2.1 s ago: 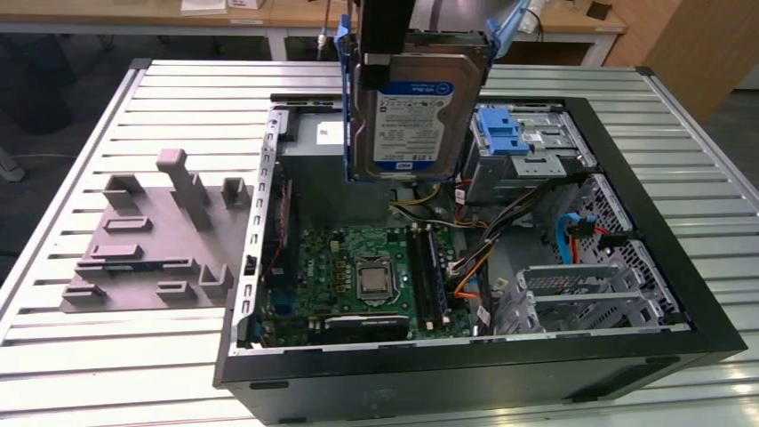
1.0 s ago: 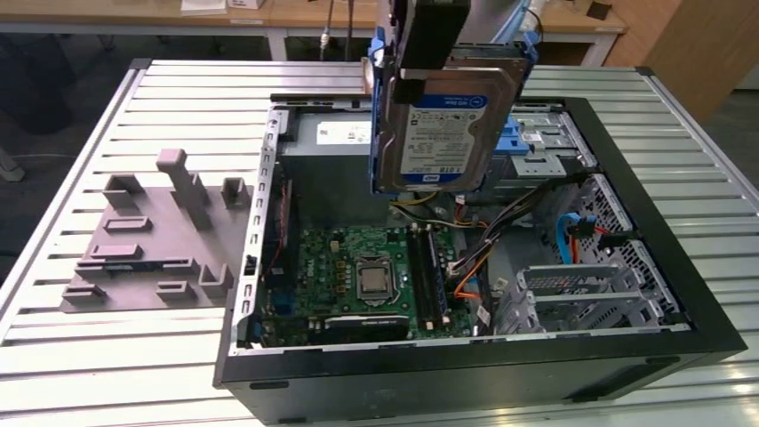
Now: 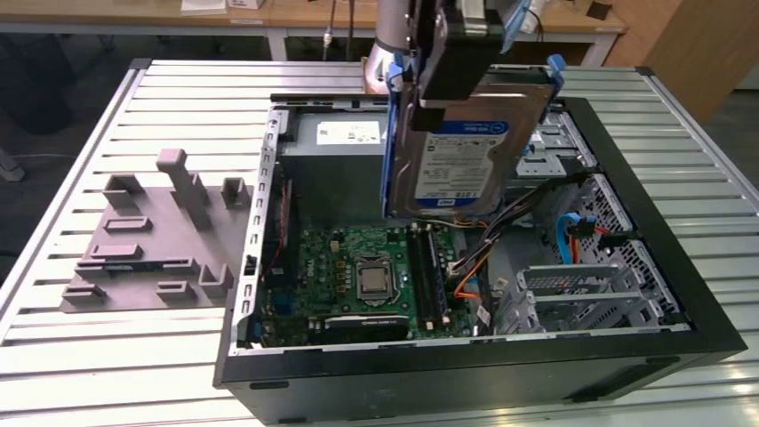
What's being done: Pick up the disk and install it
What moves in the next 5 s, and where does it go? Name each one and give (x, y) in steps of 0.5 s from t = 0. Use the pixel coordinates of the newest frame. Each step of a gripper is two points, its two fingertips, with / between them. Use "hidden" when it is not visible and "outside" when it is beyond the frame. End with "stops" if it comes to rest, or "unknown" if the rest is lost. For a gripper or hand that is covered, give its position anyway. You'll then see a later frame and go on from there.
hard disk in blue caddy: (464, 148) (475, 159) (485, 170) (499, 181) (514, 190) (527, 197) (537, 204) (548, 210) (551, 216) (564, 221) (582, 225)
black two-finger gripper: (426, 130)/(423, 116) (437, 143)/(434, 129) (448, 155)/(445, 141) (462, 167)/(459, 152) (478, 176)/(474, 162) (493, 186)/(489, 171) (505, 195)/(500, 180) (518, 202)/(514, 186) (521, 208)/(516, 193) (537, 214)/(532, 198) (562, 218)/(556, 203)

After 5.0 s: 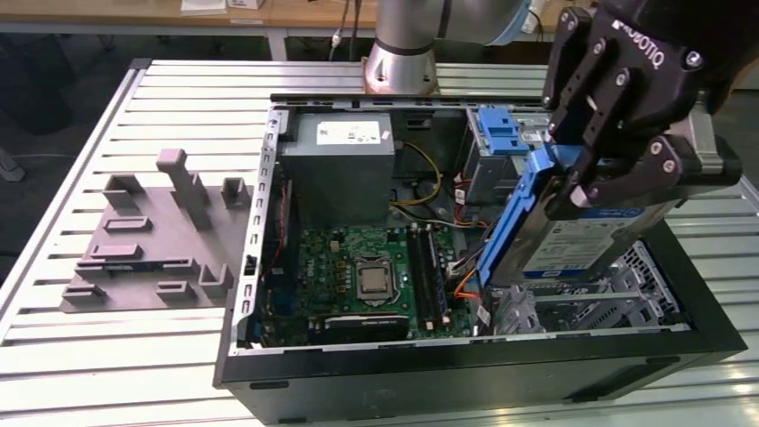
hard disk in blue caddy: (582, 225) (593, 227) (597, 227) (607, 227) (614, 229) (620, 230) (626, 232) (630, 233) stops
black two-finger gripper: (562, 218)/(556, 203) (574, 219)/(568, 204) (579, 220)/(573, 204) (591, 220)/(585, 205) (600, 222)/(594, 206) (608, 224)/(601, 208) (616, 225)/(609, 210) (621, 227)/(613, 212) stops

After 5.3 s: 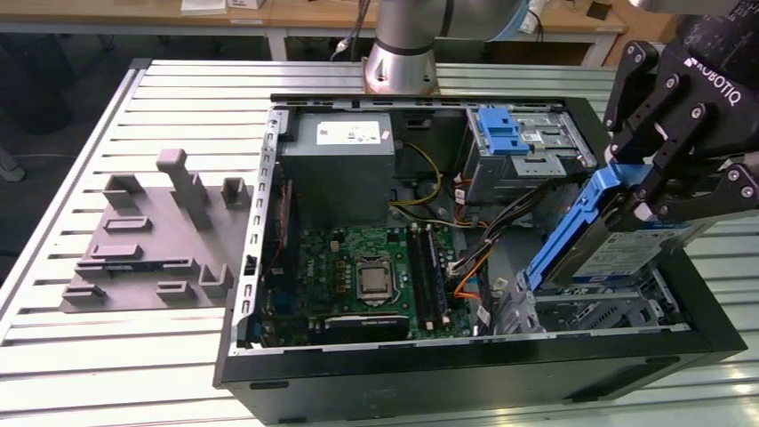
hard disk in blue caddy: (634, 236) (633, 235) (631, 236) (629, 238) (626, 241) (623, 244) (620, 247) (616, 250) (614, 252) (610, 255) (607, 258)
black two-finger gripper: (624, 231)/(617, 216) (621, 230)/(614, 215) (619, 231)/(612, 216) (616, 233)/(610, 218) (613, 237)/(607, 221) (610, 241)/(604, 225) (607, 244)/(601, 229) (603, 248)/(597, 233) (600, 251)/(594, 236) (595, 255)/(589, 240) (591, 259)/(586, 244)

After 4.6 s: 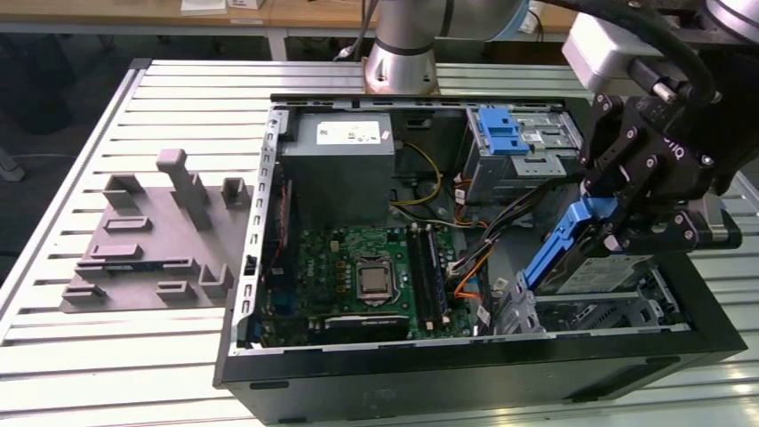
hard disk in blue caddy: (610, 256) (606, 259) (603, 262) (600, 264) (597, 268) (594, 271) (591, 273) (588, 275) (587, 277) stops
black two-finger gripper: (594, 256)/(588, 241) (591, 260)/(586, 245) (588, 263)/(583, 249) (585, 267)/(580, 253) (581, 271)/(577, 257) (577, 274)/(572, 260) (574, 278)/(569, 264) (571, 281)/(567, 267) stops

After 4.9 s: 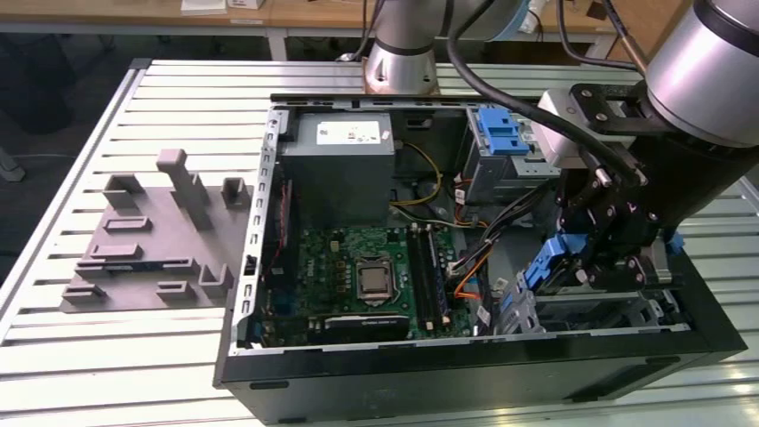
hard disk in blue caddy: (585, 279) (575, 286) (566, 294) stops
black two-finger gripper: (568, 285)/(563, 270) (568, 286)/(562, 266) (568, 287)/(560, 263) (563, 274)/(561, 269) (563, 274)/(561, 269) (563, 274)/(561, 269) (563, 274)/(561, 269) (575, 272)/(573, 268) (587, 271)/(584, 266) (599, 269)/(596, 264) (611, 268)/(607, 263)

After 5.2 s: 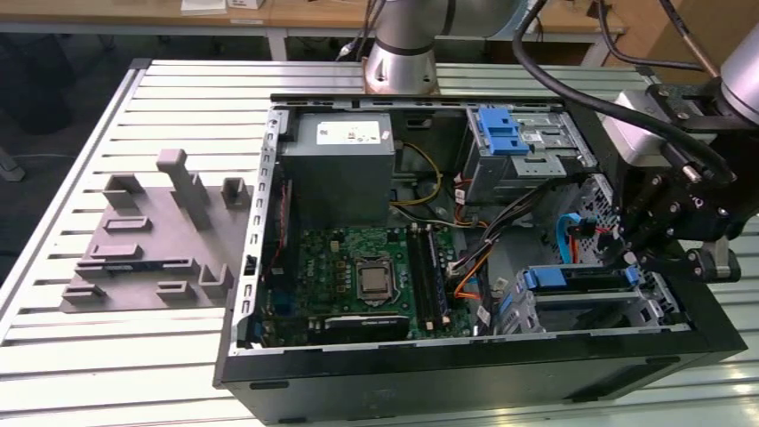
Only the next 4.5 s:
black two-finger gripper: (615, 267)/(612, 262) (619, 261)/(616, 257) (623, 256)/(620, 251) (621, 252)/(617, 247) (617, 248)/(613, 243) (613, 244)/(608, 240) (613, 245)/(608, 238) stops

